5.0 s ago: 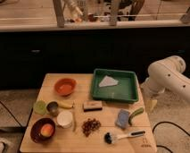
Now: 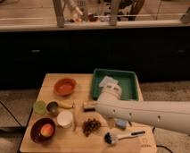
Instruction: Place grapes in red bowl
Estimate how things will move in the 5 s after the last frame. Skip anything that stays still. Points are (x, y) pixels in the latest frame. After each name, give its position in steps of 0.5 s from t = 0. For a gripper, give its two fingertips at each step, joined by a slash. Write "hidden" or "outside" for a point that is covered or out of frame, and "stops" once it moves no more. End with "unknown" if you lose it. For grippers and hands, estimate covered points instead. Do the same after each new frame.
robot's right gripper: (111, 127)/(102, 106) (109, 128)/(101, 106) (106, 128)/(100, 106) (104, 128)/(99, 106) (102, 128)/(98, 106) (101, 129)/(97, 106) (100, 129)/(96, 107) (99, 129)/(96, 107) (98, 129)/(95, 108) (97, 130)/(94, 109) (96, 126)/(94, 114)

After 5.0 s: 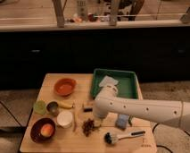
robot's right gripper: (96, 126)/(94, 114) (96, 128)/(94, 113) (96, 128)/(94, 114) (96, 127)/(95, 116) (97, 131)/(95, 112) (96, 132)/(94, 112) (96, 134)/(95, 113) (95, 135)/(94, 113) (94, 132)/(94, 116) (93, 132)/(93, 117) (93, 124)/(93, 120)

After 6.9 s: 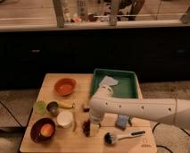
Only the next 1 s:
robot's right gripper: (92, 136)/(92, 114) (91, 136)/(91, 118) (92, 130)/(91, 124)

